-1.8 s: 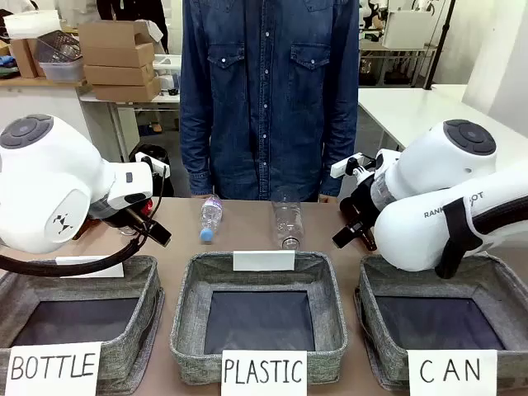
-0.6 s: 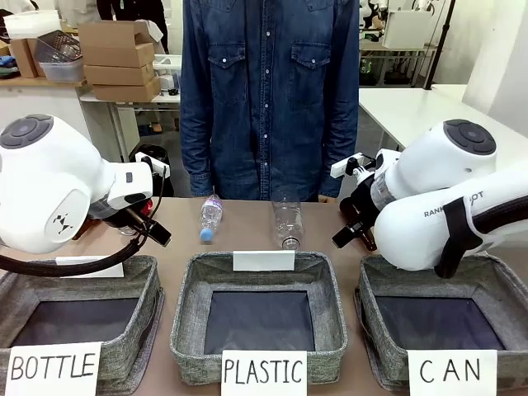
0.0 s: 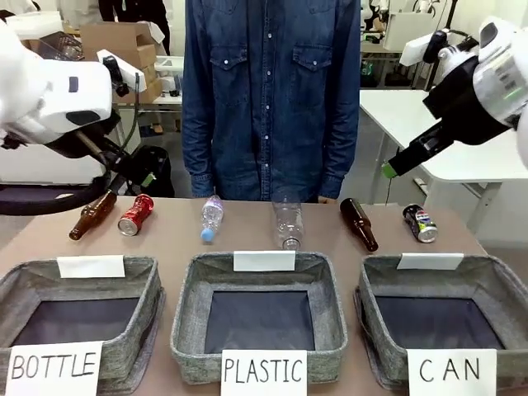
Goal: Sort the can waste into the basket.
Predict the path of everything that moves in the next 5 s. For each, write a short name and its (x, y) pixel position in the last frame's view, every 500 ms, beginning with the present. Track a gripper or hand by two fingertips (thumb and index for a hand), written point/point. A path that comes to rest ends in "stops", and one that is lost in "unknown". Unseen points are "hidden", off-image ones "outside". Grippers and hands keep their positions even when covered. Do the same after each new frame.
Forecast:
small water bottle with blue cap: (211, 218) (211, 218) (211, 218) (211, 218) (211, 218) (211, 218) (214, 207) (229, 151) (244, 95) (241, 152) (226, 285)
hand on the left: outside outside outside outside outside (218, 184)/(209, 192) (227, 192)/(212, 202) (231, 136)/(228, 147) (236, 81)/(244, 93) (240, 134)/(247, 152) (245, 260)/(240, 287)
robot's left gripper: (144, 181)/(111, 155) (161, 190)/(136, 172) (77, 152)/(67, 180) (34, 129)/(35, 179) (45, 139)/(42, 186) (44, 140)/(40, 186) (80, 151)/(60, 187) outside (64, 154)/(45, 191) (18, 137)/(3, 179) (45, 149)/(29, 189)
robot's right gripper: (419, 148)/(385, 170) (418, 162)/(384, 172) (469, 165)/(455, 125) (490, 154)/(482, 102) (490, 159)/(482, 107) stops

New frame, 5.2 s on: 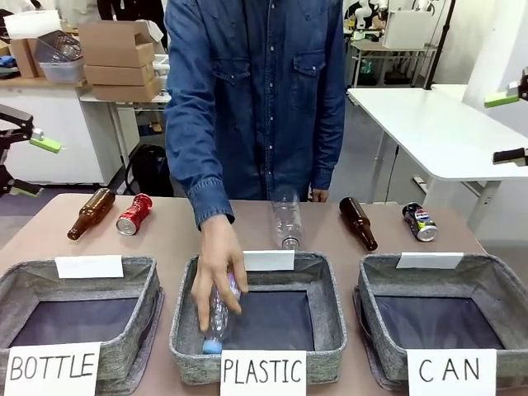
large clear plastic bottle: (287, 219) (287, 219) (287, 219) (287, 219) (287, 219) (287, 218) (285, 217) (284, 215) (275, 147) (272, 72) (251, 164)
red soda can: (135, 215) (135, 215) (135, 215) (135, 215) (135, 215) (135, 214) (134, 211) (134, 209) (129, 198) (100, 180) (40, 192)
hand on the left: (245, 291)/(239, 313) (243, 237)/(237, 259) (225, 167)/(224, 175) outside outside outside outside outside outside outside outside
hand on the right: (312, 200)/(317, 205) (312, 202)/(317, 208) (309, 206)/(314, 211) (303, 204)/(308, 209) (300, 202)/(305, 208) (294, 201)/(303, 209) (284, 197)/(301, 211) (273, 193)/(299, 214) (282, 123)/(287, 161) (295, 70)/(288, 93) (264, 129)/(260, 181)
robot's left gripper: (57, 149)/(39, 189) (7, 140)/outside (81, 160)/(55, 193) (114, 192)/(80, 202) (146, 207)/(114, 210) (153, 216)/(123, 217) (147, 219)/(131, 219) (144, 220)/(135, 220) (138, 211)/(138, 211) (129, 186)/(129, 186) (41, 236)/(41, 236)

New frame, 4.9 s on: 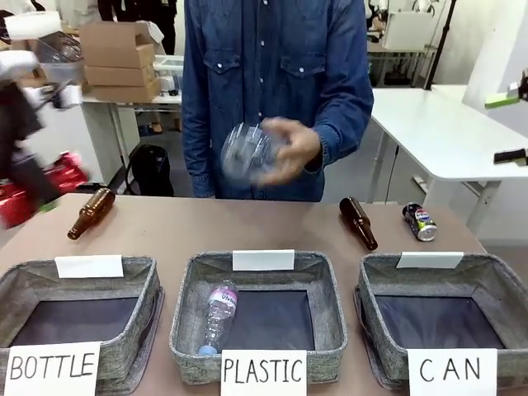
large clear plastic bottle: (250, 153) (256, 207) (262, 260) (268, 314) stops
red soda can: (40, 190) (41, 201) (42, 213) (43, 224) (244, 207) (410, 224) (430, 252) (429, 255) (426, 316) (426, 332) (426, 332)
brown glass bottle: (93, 212) (93, 212) (93, 212) (93, 212) (93, 212) (93, 212) hidden hidden hidden (101, 214) (141, 170)
hand on the left: outside outside outside outside outside outside outside outside (159, 190)/(147, 195) (125, 210)/(105, 210) (149, 170)/(139, 170)
hand on the right: (262, 125)/(258, 180) (269, 145)/(266, 187) (276, 166)/(275, 194) (282, 187)/(283, 200) (287, 187)/(293, 196) (299, 200)/(305, 206) (299, 200)/(305, 206) (306, 204)/(311, 209) (310, 206)/(314, 211) outside outside
robot's left gripper: (65, 216)/(65, 216) outside (1, 268)/(1, 268) (54, 256)/(54, 256) (273, 222)/(273, 222) (406, 241)/(406, 241) (428, 277)/(428, 275) (423, 274)/(426, 262) (429, 270)/(437, 245) (413, 265)/(423, 238) (260, 260)/(267, 226)
robot's right gripper: (493, 158)/(486, 105) (493, 159)/(486, 105) (493, 159)/(486, 105) (519, 133)/(512, 76) outside outside outside outside outside outside outside

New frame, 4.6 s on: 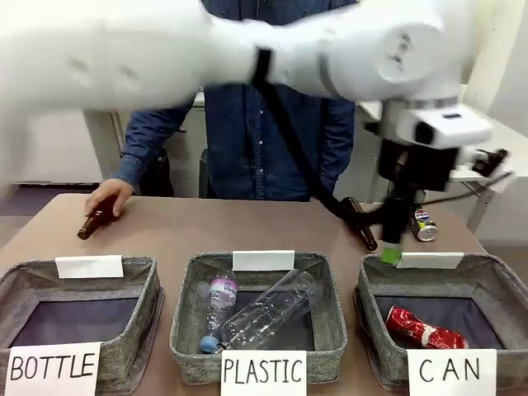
brown glass bottle: (101, 214) (152, 159) (203, 103) (221, 95) (108, 270) (82, 311) (68, 318) (58, 322) stops
hand on the left: (116, 215)/(94, 214) (158, 159)/(151, 159) (199, 103)/(207, 105) (213, 91)/(227, 97) (117, 257)/(97, 277) (110, 273)/(73, 293) outside outside outside outside outside
robot's left gripper: (393, 260)/(405, 234) (225, 257)/(232, 224) (45, 215)/(74, 213) outside outside outside outside outside (55, 185)/(55, 207) (25, 193)/(25, 213) (27, 193)/(26, 213)
robot's right gripper: outside outside (469, 191)/(455, 139) (466, 188)/(454, 134) (466, 188)/(454, 134) (466, 188)/(454, 134) (466, 188)/(454, 134) (466, 188)/(454, 134) (466, 188)/(454, 134) (485, 226)/(453, 199) (524, 223)/(480, 217)

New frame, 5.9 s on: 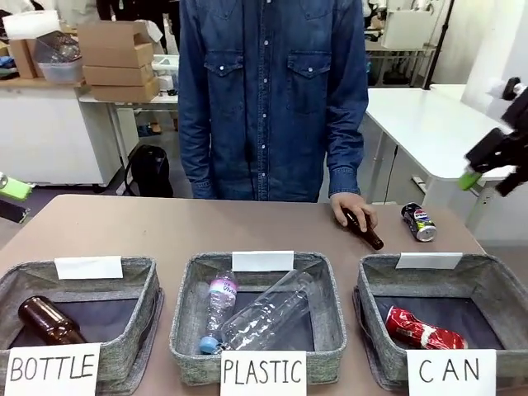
brown glass bottle: (357, 222) (343, 210) (281, 81) (274, 38) (266, 36) (235, 45) (192, 107) (145, 202) (98, 297) (89, 316) (89, 316)
black Pepsi can: (420, 223) (420, 223) (420, 223) (420, 223) (420, 223) (420, 223) (420, 223) (420, 223) (421, 224) (422, 216) (456, 237)
hand on the left: outside outside outside (241, 179)/(240, 194) (256, 68)/(264, 90) (248, 40)/(235, 54) (225, 73)/(200, 80) (196, 128)/(171, 131) (167, 183)/(141, 181) (191, 196)/(181, 199) outside
hand on the right: (344, 225)/(364, 230) (333, 207)/(354, 216) (287, 68)/(273, 88) (285, 19)/(261, 40) (274, 13)/(256, 40) (278, 79)/(264, 101) (289, 131)/(280, 148) (301, 163)/(299, 175) (314, 195)/(317, 202) (308, 205)/(313, 210) (305, 205)/(310, 211)
robot's right gripper: (503, 194)/(466, 186) outside (514, 201)/(476, 197) (469, 222)/(435, 221) (450, 213)/(419, 215) (438, 218)/(409, 219) (438, 222)/(410, 223) (417, 224)/(411, 225) (420, 225)/(408, 226) (420, 221)/(409, 222) (445, 217)/(435, 218)

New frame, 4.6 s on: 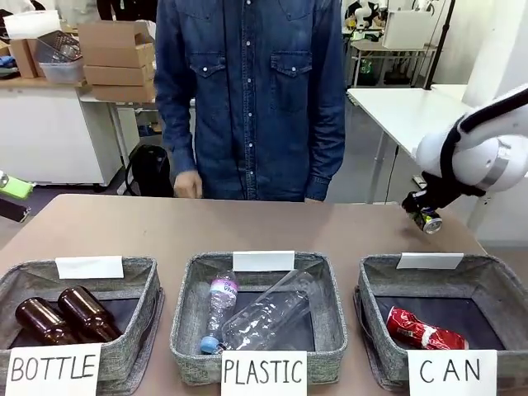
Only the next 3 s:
black Pepsi can: (422, 215) (465, 242) (490, 263) (482, 277) (460, 314) (455, 322) (455, 322)
robot's right gripper: (421, 216)/(410, 217) (452, 224)/(444, 227) (477, 269)/(484, 279) (474, 252)/(490, 276) (474, 251)/(486, 274) (462, 243)/(463, 254) (451, 197)/(443, 168)

